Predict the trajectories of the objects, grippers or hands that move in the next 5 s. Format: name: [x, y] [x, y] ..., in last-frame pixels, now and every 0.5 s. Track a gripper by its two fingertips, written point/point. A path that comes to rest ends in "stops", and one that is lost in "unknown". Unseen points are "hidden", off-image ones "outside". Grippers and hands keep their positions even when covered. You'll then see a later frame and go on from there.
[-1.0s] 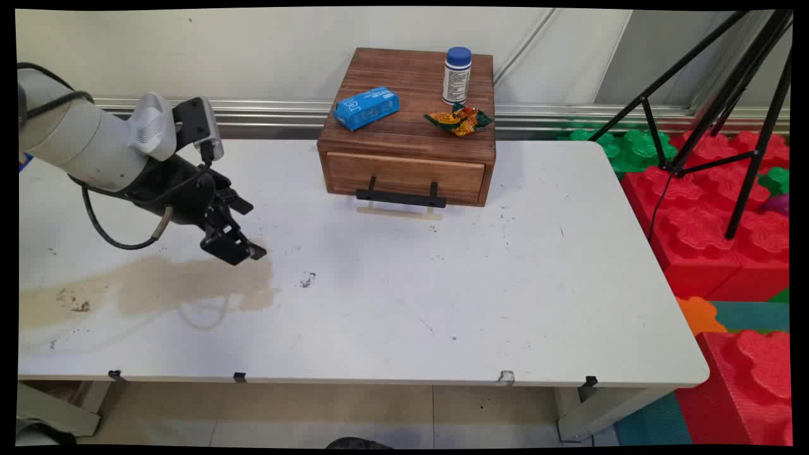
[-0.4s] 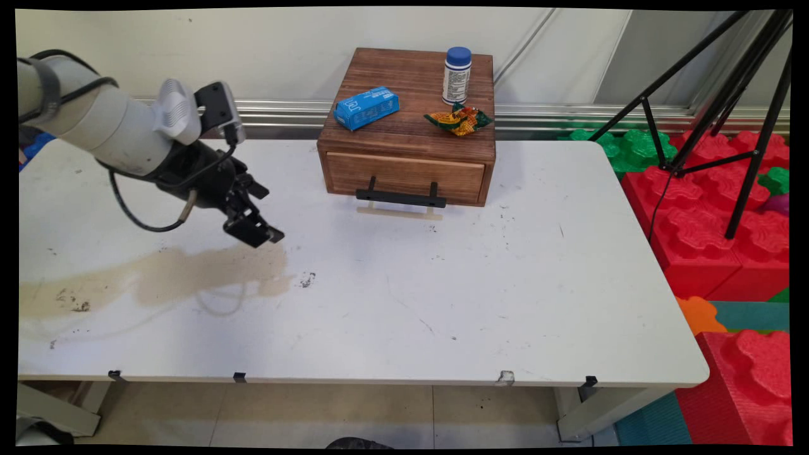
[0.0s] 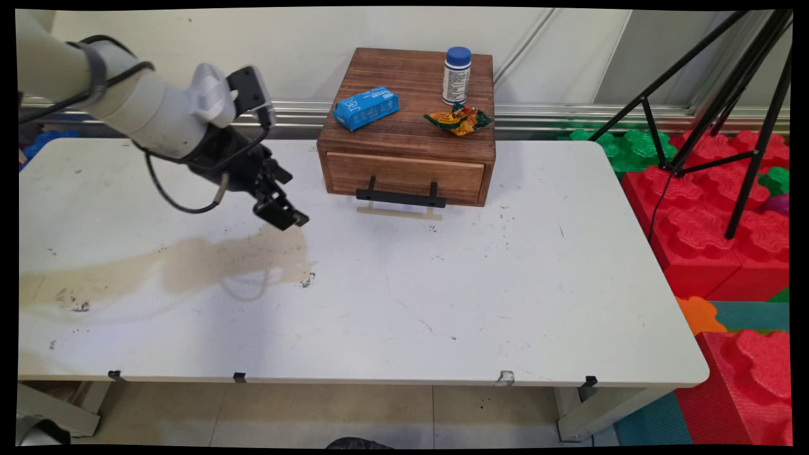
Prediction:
wooden drawer with black handle: [410, 144] [410, 144] [410, 144] [410, 144] [410, 144] [410, 144] [410, 145] [410, 148] [408, 161] [406, 174] [404, 189]
black robot gripper: [306, 221]/[289, 178] [336, 208]/[318, 166] [363, 202]/[346, 160] [388, 205]/[375, 163] [403, 213]/[392, 170] [409, 221]/[399, 178] [412, 229]/[403, 186] [413, 239]/[406, 196] [412, 258]/[405, 214] [411, 278]/[405, 233] [408, 299]/[400, 252]

